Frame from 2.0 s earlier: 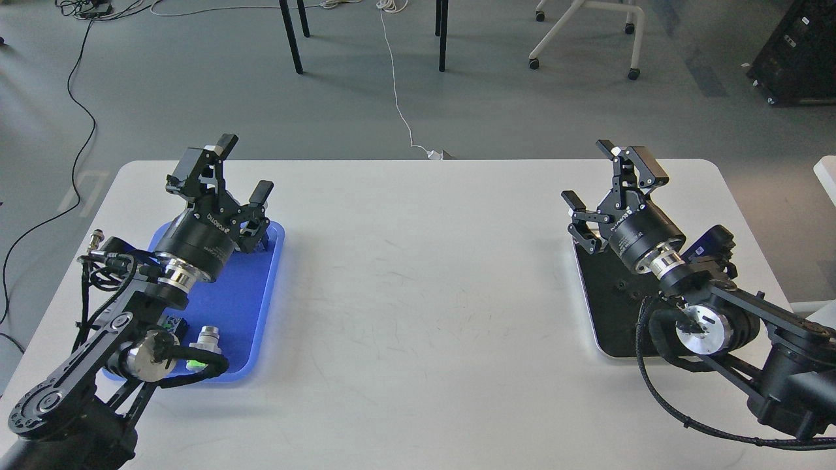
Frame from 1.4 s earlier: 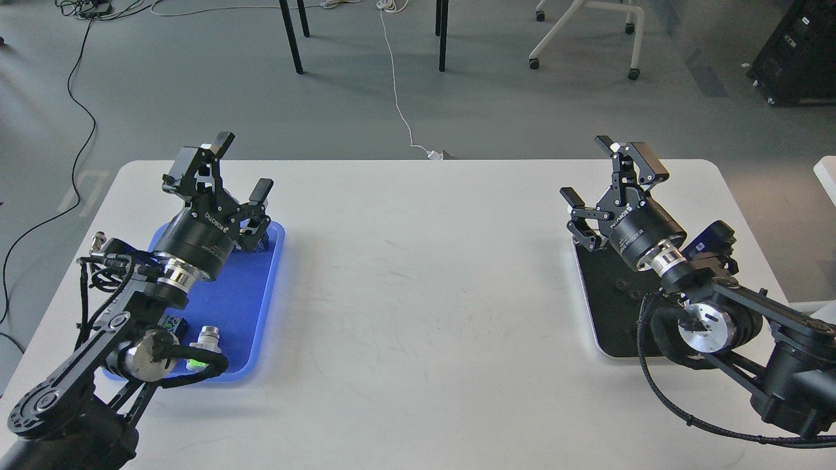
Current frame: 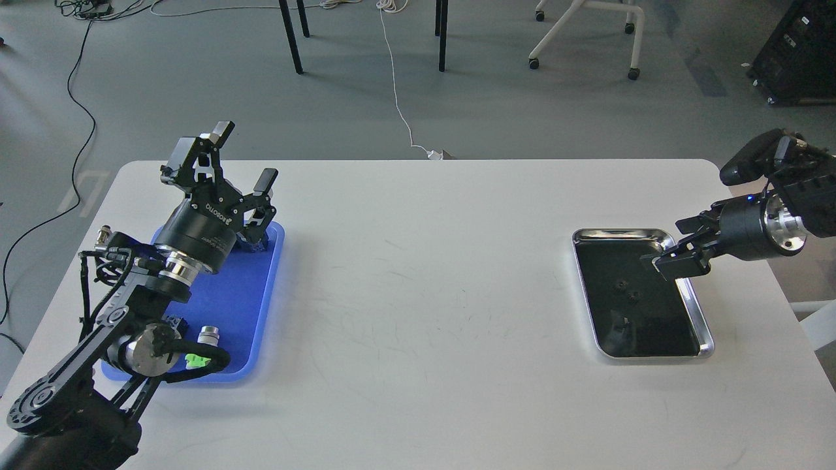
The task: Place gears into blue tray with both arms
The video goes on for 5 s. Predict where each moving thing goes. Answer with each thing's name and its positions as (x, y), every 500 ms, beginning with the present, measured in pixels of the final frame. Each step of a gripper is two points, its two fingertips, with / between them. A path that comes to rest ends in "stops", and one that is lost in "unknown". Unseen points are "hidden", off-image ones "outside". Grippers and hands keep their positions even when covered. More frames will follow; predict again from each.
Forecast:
small black gear: (634, 295) hidden hidden hidden hidden hidden hidden hidden hidden (438, 312) (438, 312)
robot's right gripper: (652, 271)/(684, 238) (637, 292)/(659, 263) (624, 304)/(645, 279) (623, 307)/(641, 286) (630, 306)/(639, 296) (621, 291)/(628, 282) (516, 256)/(523, 247) (423, 302)/(429, 292) (433, 315)/(440, 303) (416, 314)/(443, 281) (443, 165)/(467, 190)

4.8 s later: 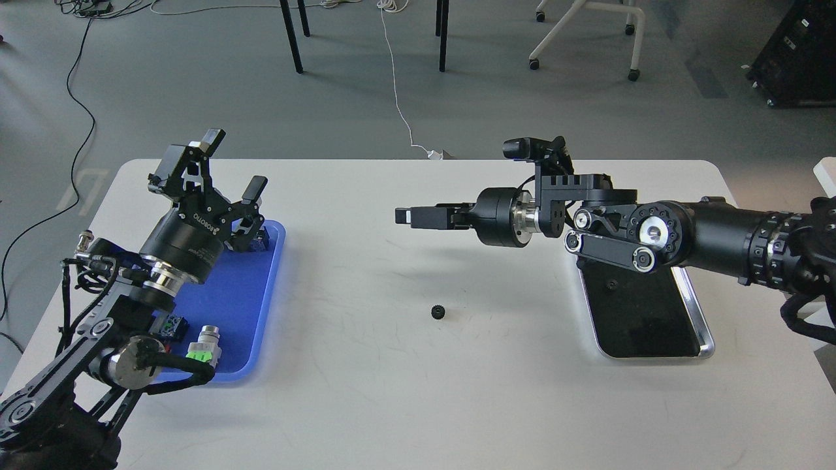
small black gear: (438, 312) (438, 312) hidden hidden (438, 312) (438, 312) hidden hidden hidden hidden (176, 295)
robot's left gripper: (218, 131)/(261, 174) (375, 184)/(370, 206) (454, 308)/(427, 271) (466, 329)/(445, 294) (464, 332)/(446, 303) (449, 316)/(446, 312) (446, 281)/(443, 276) (299, 244)/(295, 238) (209, 278)/(204, 273) (197, 299)/(168, 270) (235, 224)/(198, 199)
robot's right gripper: (401, 215)/(435, 215) (585, 116)/(557, 164) (668, 148)/(622, 187) (670, 149)/(624, 188) (670, 149)/(624, 188) (670, 149)/(624, 188) (670, 150)/(624, 189) (664, 148)/(618, 187) stops

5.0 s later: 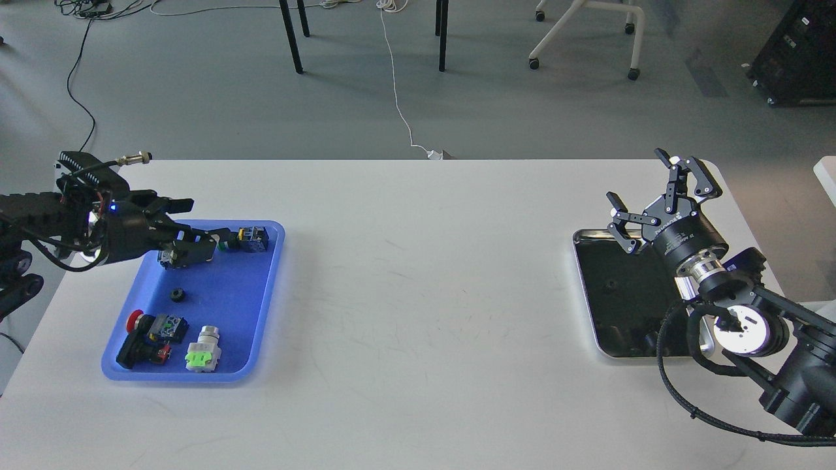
small black gear: (611, 283) (611, 283) (611, 283) hidden hidden hidden hidden hidden hidden hidden (414, 328)
robot's left gripper: (238, 220)/(201, 195) (294, 105)/(298, 143) (274, 104)/(300, 146) (275, 109)/(301, 151) (271, 108)/(297, 150) (265, 109)/(292, 151) (263, 109)/(291, 150) stops
robot's right gripper: (659, 152)/(614, 191) (630, 149)/(601, 196) (603, 228)/(637, 231) (612, 284)/(643, 255) (603, 296)/(624, 275) (607, 296)/(623, 280) (607, 293)/(613, 286) (596, 261)/(602, 254) (480, 269)/(486, 261) (418, 325)/(424, 317) (411, 340)/(429, 313)

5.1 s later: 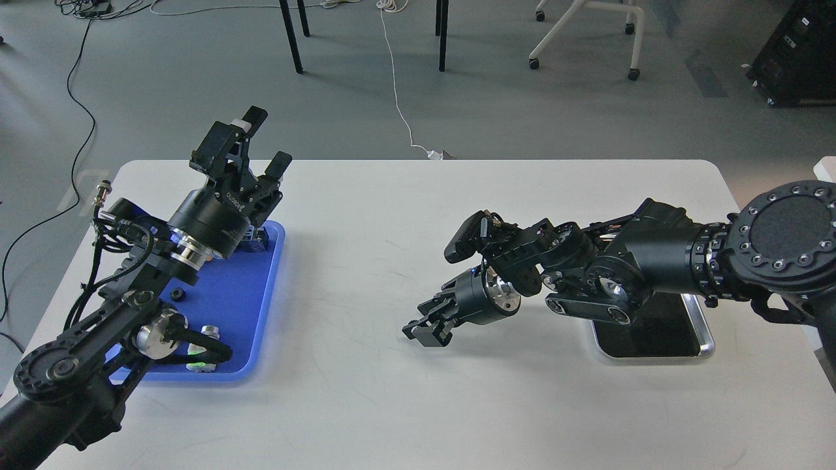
robot's left gripper: (257, 108)/(285, 150) (251, 107)/(278, 149) (361, 188)/(353, 209) (430, 318)/(403, 280) (437, 339)/(417, 305) (424, 332)/(410, 310) (423, 336)/(410, 314) (424, 336)/(419, 326) (421, 316)/(416, 308) (276, 239)/(268, 230) (235, 288)/(220, 274)
robot's right gripper: (408, 340)/(430, 308) (435, 206)/(467, 213) (596, 141)/(566, 186) (659, 180)/(613, 217) (666, 179)/(619, 216) (669, 179)/(622, 216) (672, 182)/(625, 220) (673, 182)/(627, 219) (673, 182)/(626, 219) (671, 178)/(625, 216) (667, 178)/(621, 215)

